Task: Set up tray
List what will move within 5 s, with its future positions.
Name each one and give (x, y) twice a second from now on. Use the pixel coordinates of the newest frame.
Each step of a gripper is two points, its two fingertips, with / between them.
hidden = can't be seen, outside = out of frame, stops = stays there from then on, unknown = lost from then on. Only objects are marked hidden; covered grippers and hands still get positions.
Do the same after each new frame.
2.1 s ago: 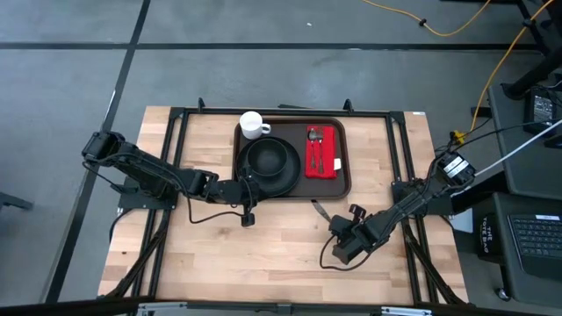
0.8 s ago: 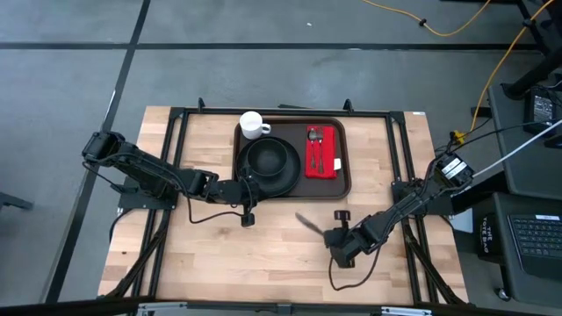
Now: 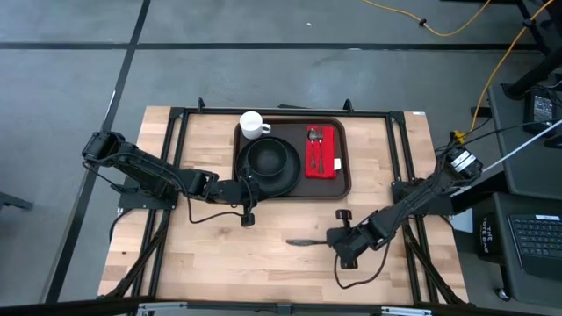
robot's left gripper: (271, 197)/(271, 197) (271, 200)/(271, 200) (270, 215)/(270, 215) (283, 235)/(283, 235) stops
robot's right gripper: (331, 242)/(331, 242) (349, 242)/(349, 242) (351, 244)/(351, 244) (351, 244)/(351, 244) (350, 245)/(350, 245) (350, 244)/(350, 244) (350, 241)/(350, 241) (350, 244)/(350, 244) (350, 241)/(350, 241) (350, 242)/(350, 242) (349, 245)/(349, 245)

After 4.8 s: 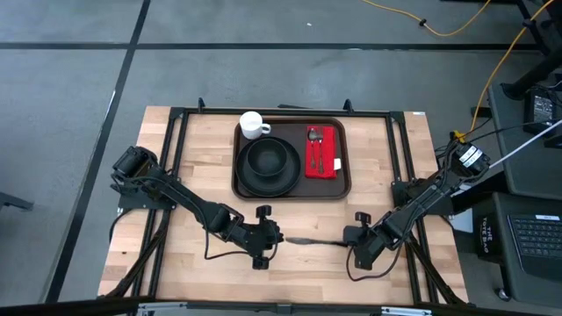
robot's left gripper: (283, 240)/(283, 240) (284, 239)/(284, 239) (284, 239)/(284, 240) (284, 239)/(284, 240) (284, 240)/(283, 240) (284, 236)/(284, 240) (289, 230)/(289, 240) (296, 239)/(296, 249) (293, 236)/(294, 246) stops

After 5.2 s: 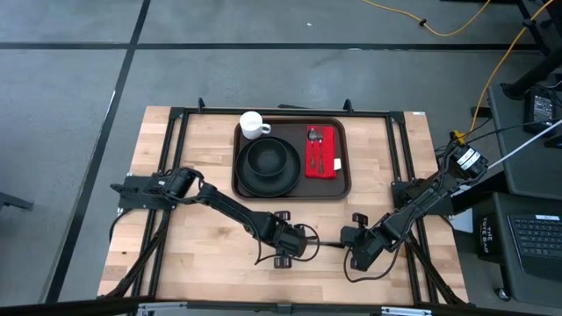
robot's left gripper: (290, 237)/(290, 245) (291, 237)/(291, 240) (290, 239)/(290, 243) (290, 240)/(290, 244) (293, 236)/(293, 240) stops
robot's right gripper: (345, 245)/(345, 245) (345, 245)/(345, 245) (344, 247)/(344, 245) (341, 250)/(340, 248) (334, 252)/(334, 249) (325, 246)/(325, 241) (321, 241)/(321, 232) (320, 238)/(320, 230) stops

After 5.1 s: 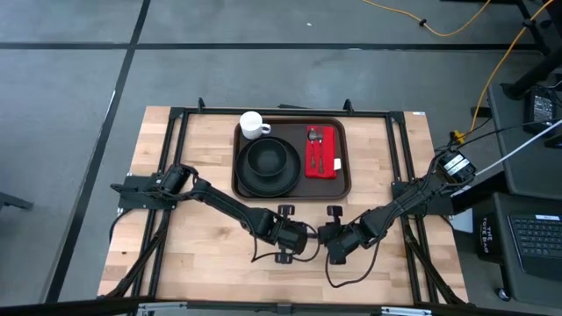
metal table knife: (316, 236) (316, 237) (316, 236) (313, 228) (308, 202) (312, 179) (318, 158) (325, 137) (326, 141) stops
robot's left gripper: (296, 233)/(296, 236) (296, 232)/(296, 240) (284, 223)/(282, 229) (274, 223)/(273, 225) (261, 203)/(261, 204) (261, 183)/(261, 183) (262, 179)/(262, 179) (262, 177)/(262, 178) (261, 171)/(261, 171) stops
robot's right gripper: (320, 237)/(320, 235) (320, 239)/(320, 236) (320, 238)/(320, 235) (316, 231)/(316, 228) (309, 205)/(309, 203) (305, 190)/(305, 188) (317, 165)/(318, 163) (327, 141)/(329, 141) (329, 141)/(331, 141) (328, 144)/(330, 144) (327, 146)/(329, 146)

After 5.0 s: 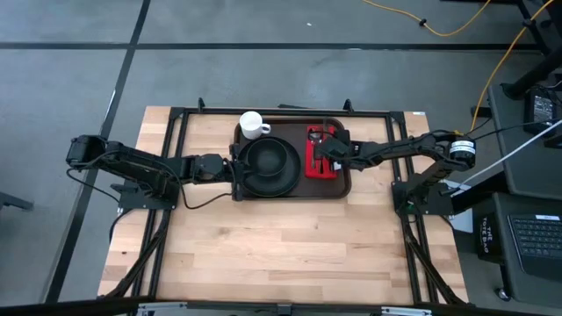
robot's left gripper: (261, 171)/(261, 171) (261, 171)/(261, 171) (261, 170)/(261, 170) (261, 169)/(261, 170) (261, 170)/(261, 170) (258, 163)/(258, 164) (259, 166)/(259, 166) (259, 175)/(259, 176) (245, 179)/(245, 179) (232, 177)/(232, 178) (225, 170)/(225, 170)
robot's right gripper: (327, 146)/(329, 146) (328, 148)/(330, 148) (327, 149)/(329, 149) (328, 151)/(330, 151) (328, 151)/(331, 151) (328, 150)/(331, 150) (327, 140)/(330, 139) (322, 142)/(322, 142) (320, 152)/(321, 151) (320, 152)/(320, 152) (316, 160)/(317, 160)

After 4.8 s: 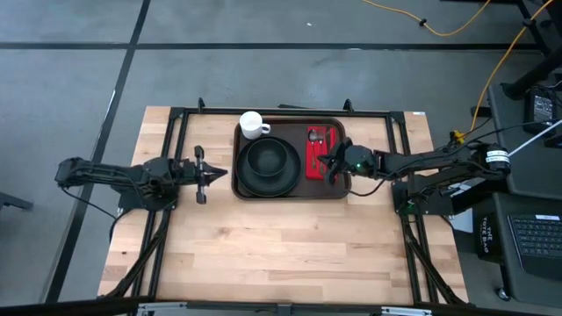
robot's left gripper: (228, 173)/(229, 173) (221, 164)/(221, 165) (222, 161)/(223, 161) (222, 156)/(222, 157) stops
robot's right gripper: (318, 157)/(318, 157) (315, 164)/(315, 163) (314, 169)/(314, 169) (339, 167)/(339, 167) (345, 176)/(345, 176) (342, 182)/(342, 181) (342, 184)/(342, 183) (360, 205)/(360, 205) (373, 221)/(372, 220) stops

